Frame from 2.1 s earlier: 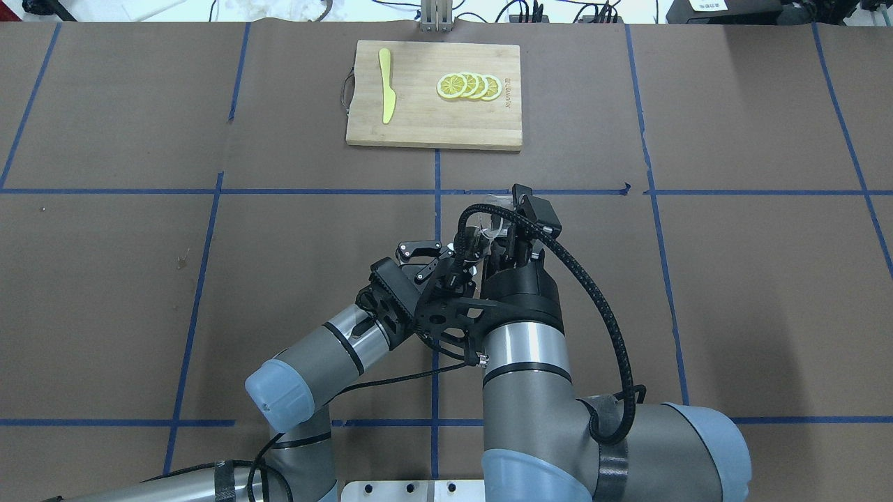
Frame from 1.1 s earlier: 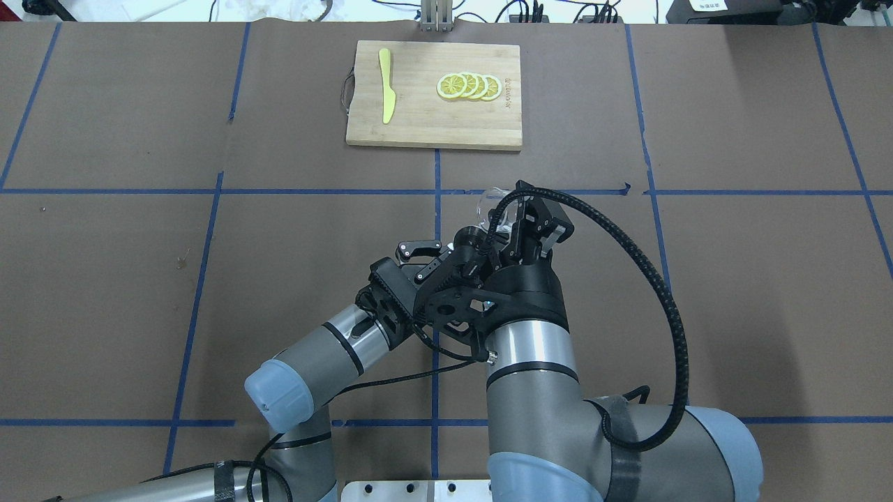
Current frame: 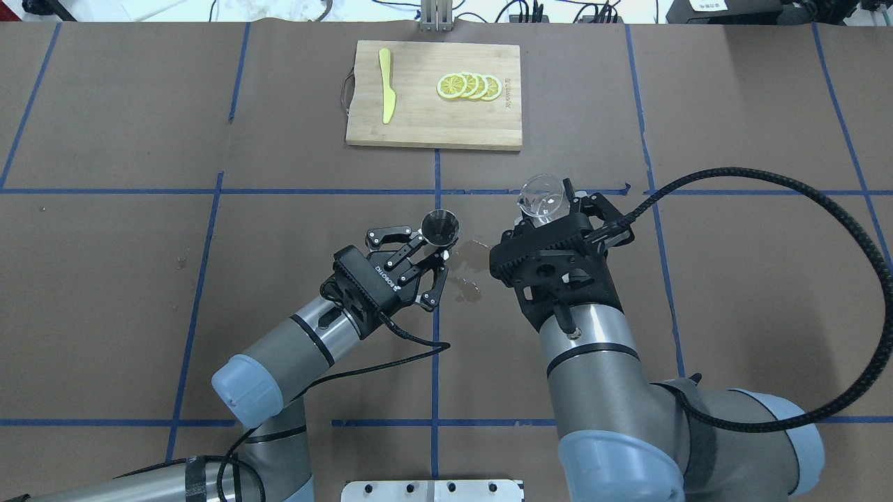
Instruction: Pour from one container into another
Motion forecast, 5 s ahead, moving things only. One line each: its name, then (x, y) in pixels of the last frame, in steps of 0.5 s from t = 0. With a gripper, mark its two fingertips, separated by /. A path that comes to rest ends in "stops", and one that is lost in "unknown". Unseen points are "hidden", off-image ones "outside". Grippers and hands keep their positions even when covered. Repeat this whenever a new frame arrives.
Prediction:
steel jigger: (441, 231) (374, 213) (284, 200) (184, 207) (104, 211) (91, 215) (108, 223) (127, 228) (121, 237) (110, 255) (107, 267)
clear glass measuring cup: (541, 199) (600, 212) (634, 213) stops
robot's left gripper: (444, 227)/(453, 237) (388, 211)/(398, 220) (293, 198)/(304, 206) (176, 206)/(188, 213) (107, 201)/(121, 207) (93, 204)/(108, 209) (119, 218)/(131, 221) (144, 218)/(155, 221) (134, 229)/(145, 231) (118, 250)/(130, 253) (117, 264)/(128, 267)
robot's right gripper: (529, 197)/(567, 181) (579, 206)/(617, 196) (610, 208)/(648, 199) stops

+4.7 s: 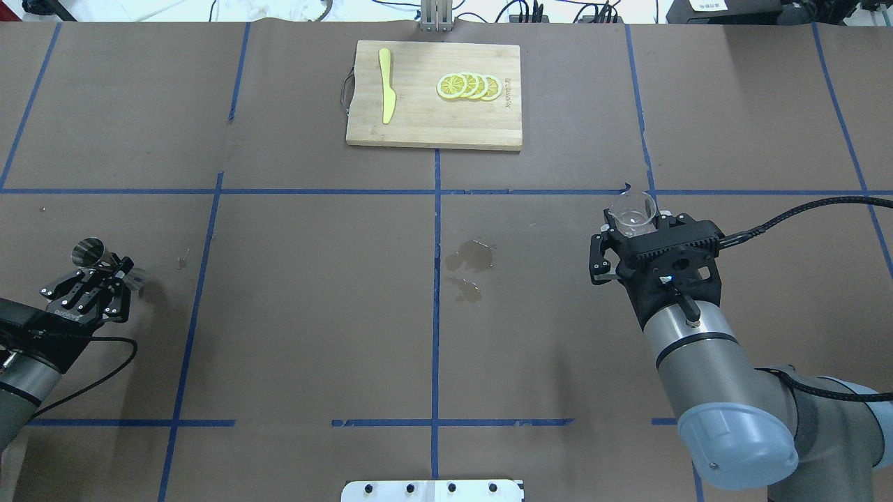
steel jigger: (107, 262) (106, 270) (105, 278) (107, 280) stops
robot's left gripper: (119, 257)/(130, 260) (115, 266)/(126, 269) (115, 271)/(126, 274) (117, 274)/(128, 277) (104, 274)/(137, 286) (93, 280)/(139, 297) (75, 293)/(120, 312) (35, 308)/(79, 329) outside outside outside/(38, 226)

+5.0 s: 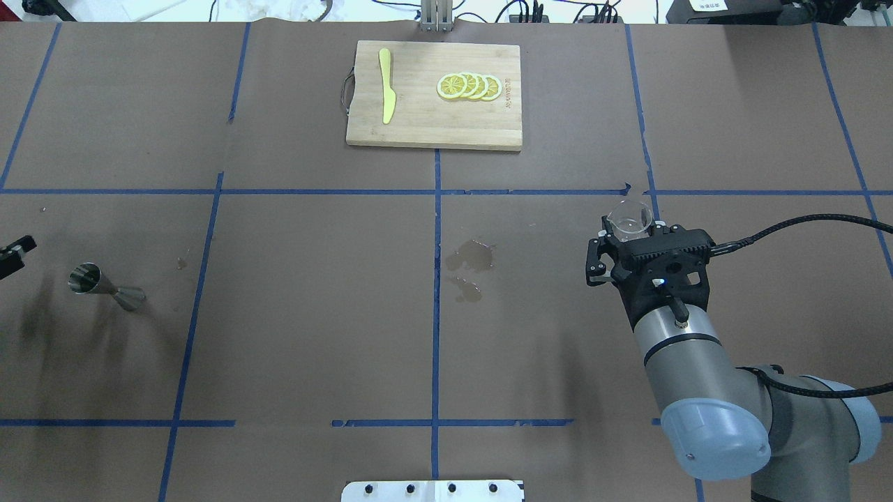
clear glass measuring cup: (629, 220) (624, 229) (626, 244) (640, 252) (650, 259) (654, 267) (654, 270) stops
robot's left gripper: outside/(33, 235) outside/(45, 143) outside/(40, 130) outside/(41, 129) stops
robot's right gripper: (606, 217)/(642, 211) (603, 222)/(637, 219) (604, 232)/(634, 232) (619, 240)/(647, 238) (636, 249)/(664, 247) (634, 256)/(662, 253) (634, 260)/(661, 257) (635, 260)/(662, 258) (634, 261)/(664, 259) (633, 262)/(666, 260) (635, 271)/(685, 267)

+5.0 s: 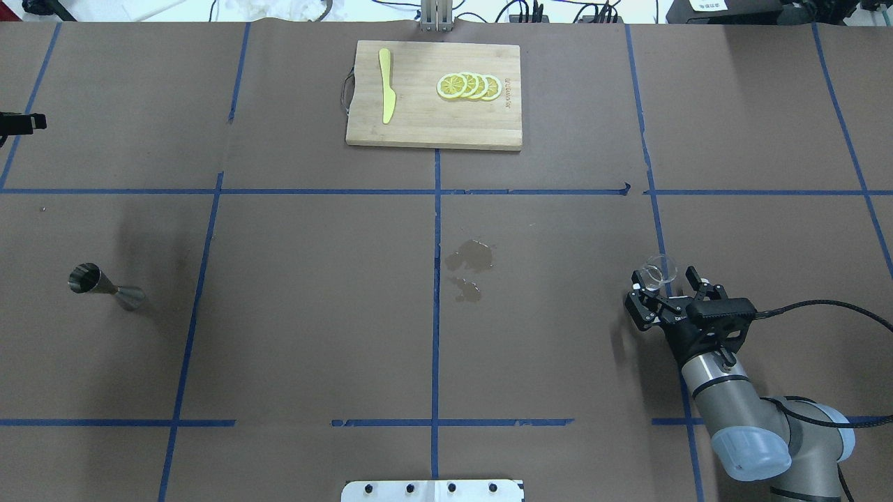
robot's left gripper: outside/(43, 122) outside/(40, 127) outside/(38, 140) outside/(33, 144) outside/(27, 148) outside/(23, 144) outside outside outside outside outside
robot's right gripper: (635, 270)/(685, 267) (632, 279)/(682, 275) (669, 302)/(719, 295) (738, 308)/(786, 301) (759, 287)/(808, 281) (783, 229)/(833, 223) (838, 182)/(892, 172) outside outside outside outside

